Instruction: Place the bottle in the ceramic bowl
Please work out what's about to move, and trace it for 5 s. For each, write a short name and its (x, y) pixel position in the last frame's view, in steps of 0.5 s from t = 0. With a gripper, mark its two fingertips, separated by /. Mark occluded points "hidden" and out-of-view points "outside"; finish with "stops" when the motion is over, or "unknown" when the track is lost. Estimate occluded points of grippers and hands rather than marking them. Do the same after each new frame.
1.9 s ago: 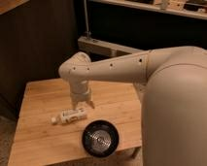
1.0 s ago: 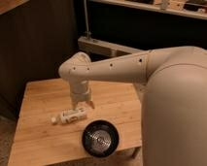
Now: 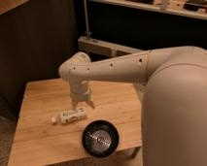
robot's right gripper: (74, 108)/(94, 106) (73, 108)/(93, 106) (70, 112)/(87, 101) (69, 115)/(82, 99) (69, 111)/(85, 98) (68, 109)/(85, 96) (73, 108)/(84, 91) (83, 103)/(85, 85) (89, 98)/(89, 80) (88, 98)/(80, 83) (89, 104)/(80, 88)

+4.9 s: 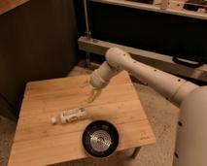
robot's right gripper: (89, 103)/(80, 88) (88, 107)/(79, 91) (88, 109)/(78, 94) (89, 112)/(80, 98) (91, 114)/(82, 100) (90, 115)/(81, 101) (89, 121)/(80, 108) (88, 121)/(80, 107) (86, 122)/(80, 109) (85, 123)/(80, 110) (83, 124)/(78, 111)

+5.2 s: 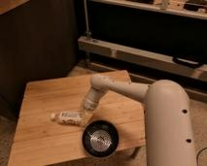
clear plastic bottle with white label: (70, 119) (69, 120) (68, 122) (70, 123) (81, 118) (84, 114) (86, 109) (90, 108) (92, 110) (90, 118) (92, 126)
robot's right gripper: (82, 125)/(77, 112) (80, 128)/(75, 115) (78, 124)/(77, 119) (81, 119)/(81, 118) (93, 115)/(93, 114) (98, 113)/(98, 112) (99, 107)/(99, 106) (99, 105)/(99, 103) (105, 105)/(104, 104) (102, 113)/(101, 112) (105, 119)/(103, 117)

